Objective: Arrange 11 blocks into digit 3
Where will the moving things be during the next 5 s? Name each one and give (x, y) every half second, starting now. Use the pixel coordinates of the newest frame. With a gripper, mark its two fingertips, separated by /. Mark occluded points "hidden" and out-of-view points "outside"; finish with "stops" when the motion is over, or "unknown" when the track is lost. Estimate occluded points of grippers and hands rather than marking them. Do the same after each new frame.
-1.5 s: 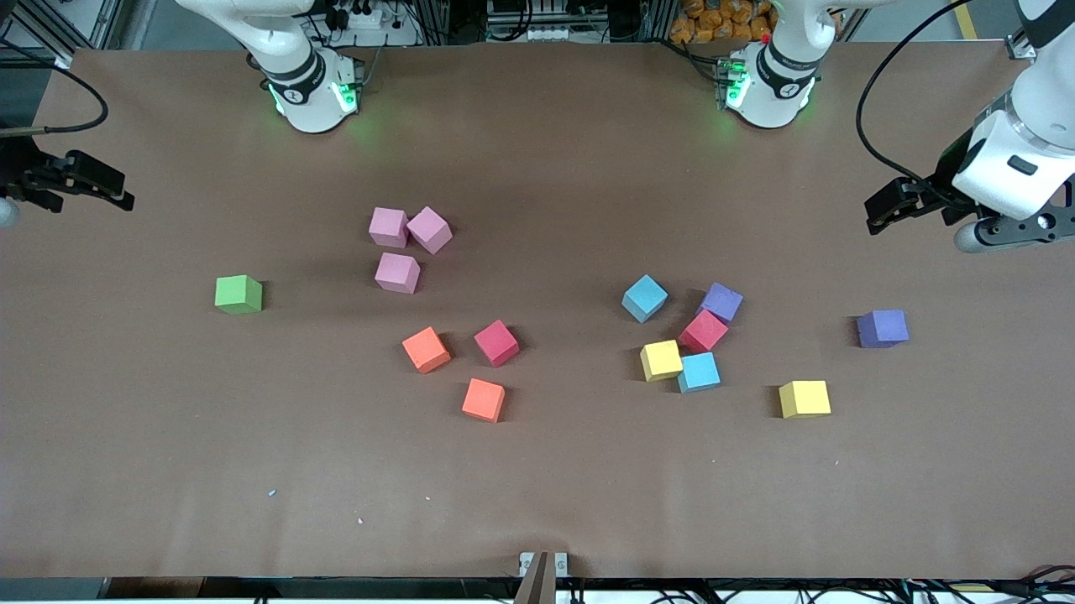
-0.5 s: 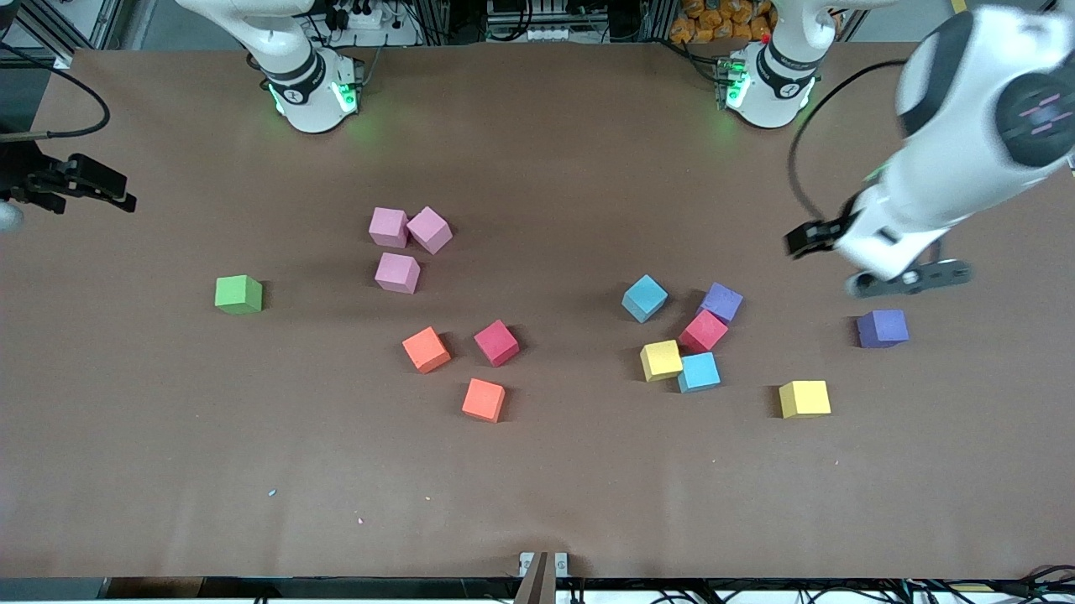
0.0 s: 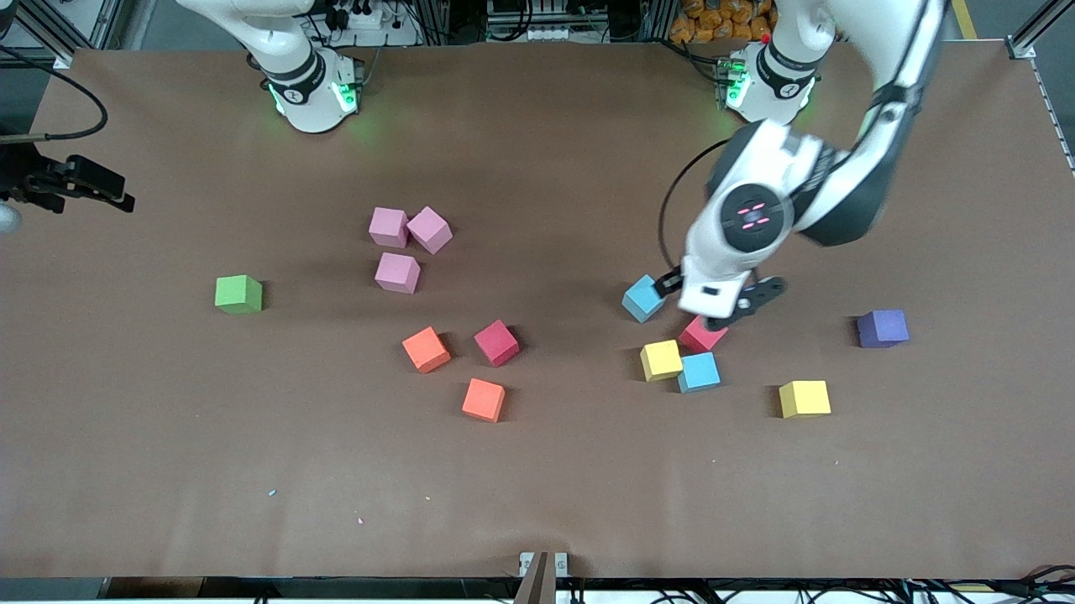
robot's left gripper: (673, 288)/(717, 261) (635, 310)/(669, 279) (636, 310)/(668, 280) (633, 311)/(664, 281) (625, 297)/(646, 281) (553, 236)/(578, 229) (528, 206)/(552, 203) (524, 206)/(547, 205) (521, 205)/(544, 204) (508, 207)/(547, 202) (512, 214)/(555, 207)
robot's right gripper: (68, 208)/(132, 207) (70, 207)/(134, 204) (73, 203)/(137, 201) (87, 205)/(149, 201) (146, 222)/(204, 214) (231, 246)/(282, 233) (270, 273)/(317, 260) (302, 271)/(345, 257) (333, 265)/(374, 248) (375, 246)/(415, 229) (391, 236)/(429, 218)

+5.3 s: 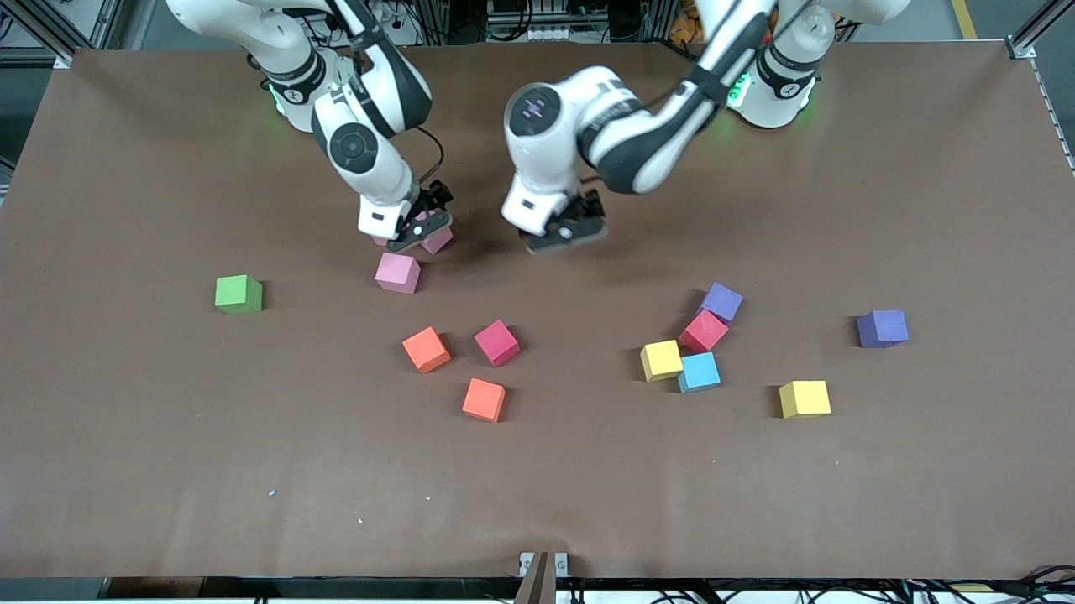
pink cube: (430, 230) (430, 230) (430, 230) (430, 230) (430, 230) (431, 230) (437, 231) (449, 230) (462, 229) (474, 226) (483, 220)
robot's left gripper: (543, 243)/(588, 230) (626, 325)/(673, 309) (644, 360)/(691, 351) (640, 367)/(687, 361) (641, 368)/(687, 362) (639, 365)/(685, 358) (639, 364)/(685, 356) (641, 362)/(686, 354) (645, 355)/(690, 345) stops
robot's right gripper: (406, 230)/(442, 209) (417, 228)/(451, 206) (411, 225)/(446, 202) (407, 232)/(440, 206) (411, 238)/(443, 211) (412, 240)/(444, 214) (421, 234)/(441, 219) (438, 222)/(456, 205) (452, 228)/(461, 207) (464, 238)/(466, 215) (478, 231)/(478, 208)

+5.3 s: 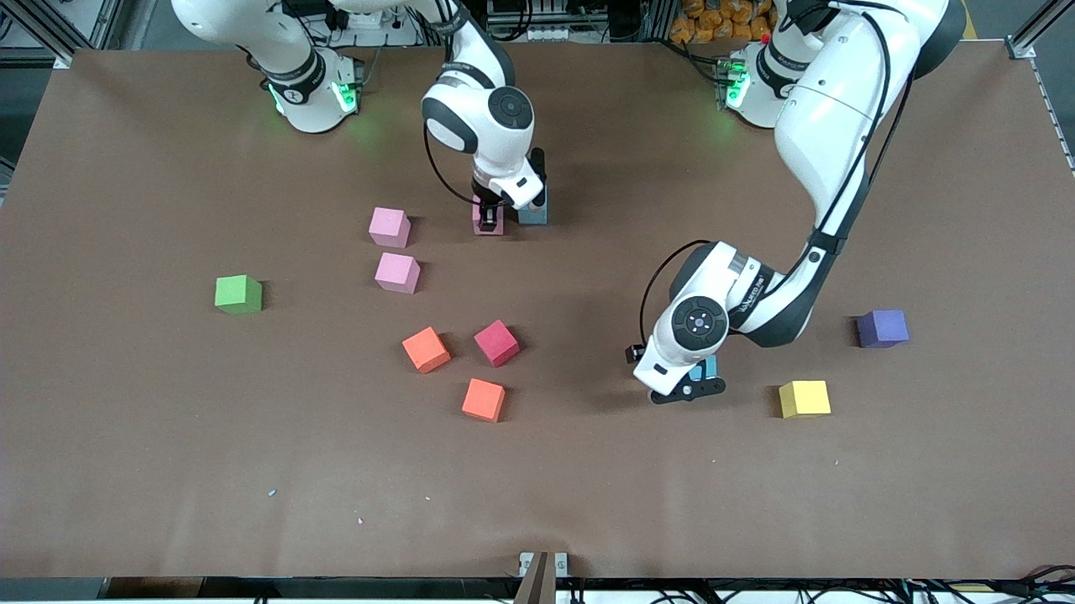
yellow cube: hidden hidden hidden hidden hidden (622, 309) (610, 285) (598, 261) (596, 257) (593, 249) (587, 236)
robot's left gripper: (642, 358)/(686, 349) (640, 360)/(685, 353) (645, 360)/(677, 356) (652, 365)/(677, 358) (625, 341)/(643, 322) (623, 313)/(632, 289) (606, 290)/(605, 266) (596, 270)/(592, 246) (594, 267)/(589, 243) (591, 258)/(586, 235) (584, 246)/(579, 223)
robot's right gripper: (483, 227)/(483, 204) (493, 220)/(493, 198) (495, 222)/(495, 200) (497, 222)/(498, 200) stops

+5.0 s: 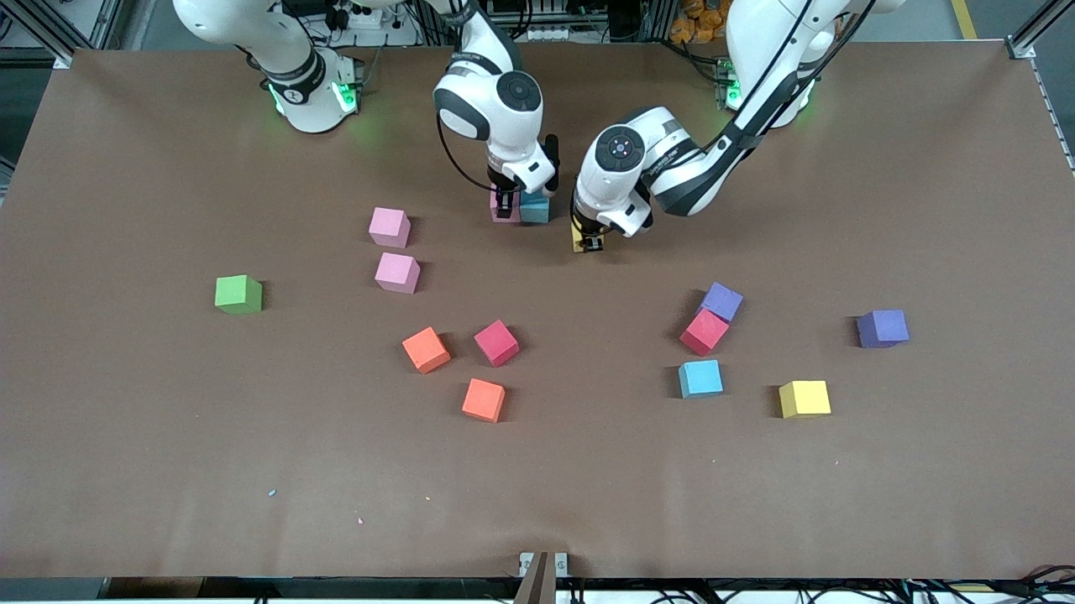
yellow cube: (586, 235) (584, 232) (582, 228) (580, 226) (577, 221) (574, 214) (569, 208) stops
robot's left gripper: (584, 245)/(580, 223) (581, 238)/(577, 216) (579, 237)/(575, 215) (579, 237)/(575, 215) (576, 234)/(572, 212) (570, 226)/(567, 204) (566, 220)/(564, 198) stops
robot's right gripper: (501, 214)/(502, 193) (502, 214)/(502, 192) (503, 215)/(504, 185) (504, 217)/(505, 181) (495, 202)/(500, 165) (458, 215)/(470, 176) (407, 241)/(428, 202) (368, 269)/(390, 228) (384, 274)/(403, 232) (359, 285)/(387, 249) (351, 277)/(393, 259)

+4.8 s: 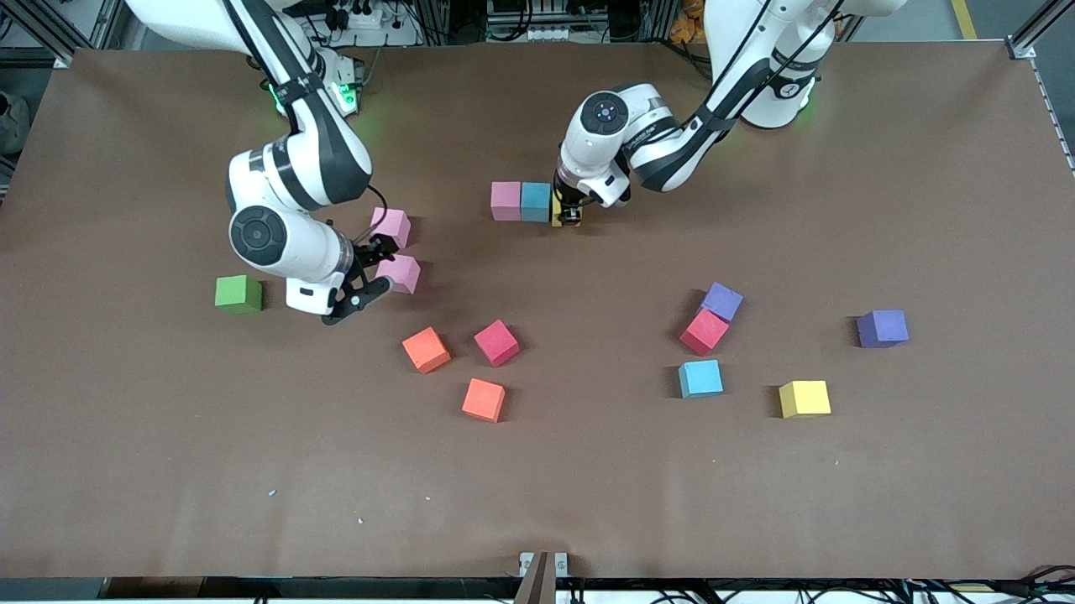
robot's left gripper: (562, 219)/(560, 198) (560, 216)/(558, 195) (560, 216)/(558, 194) (559, 216)/(557, 195) (560, 224)/(558, 190) (558, 227)/(556, 189) (556, 223)/(554, 185) (557, 223)/(555, 185) (564, 230)/(560, 192) (583, 257)/(578, 217) (615, 290)/(613, 248)
robot's right gripper: (351, 282)/(390, 257) (347, 272)/(391, 260) (359, 265)/(402, 257) (375, 264)/(418, 258) (374, 266)/(416, 261) (374, 269)/(415, 266) (377, 269)/(417, 271) (378, 270)/(417, 276) (368, 275)/(402, 282) stops

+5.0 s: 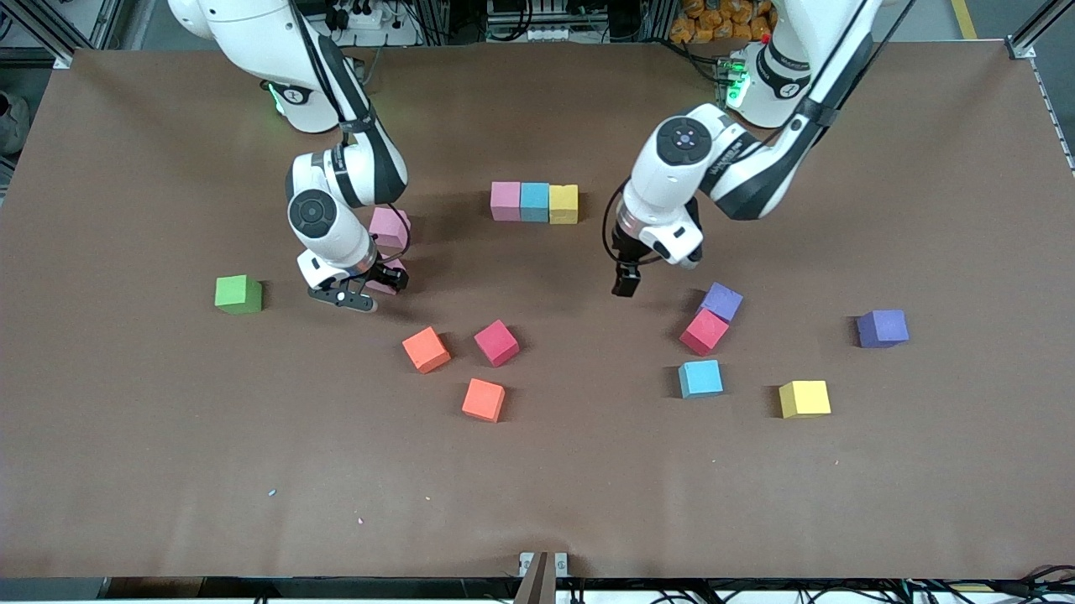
pink cube: (385, 273) (387, 273) (388, 272) (389, 271) (407, 258) (436, 244) (474, 228) hidden hidden hidden hidden
robot's left gripper: (616, 292)/(615, 250) (651, 326)/(654, 283) (663, 354)/(673, 310) (675, 386)/(695, 345) (671, 390)/(705, 360) (683, 389)/(725, 370) (687, 387)/(730, 375) (684, 386)/(728, 376) (683, 389)/(726, 379) (679, 390)/(723, 381) (683, 391)/(716, 384)
robot's right gripper: (364, 279)/(397, 287) (367, 277)/(399, 287) (371, 279)/(397, 286) (373, 279)/(398, 284) (392, 269)/(419, 271) (426, 248)/(453, 247) (465, 238)/(493, 237) (492, 238)/(518, 237) stops

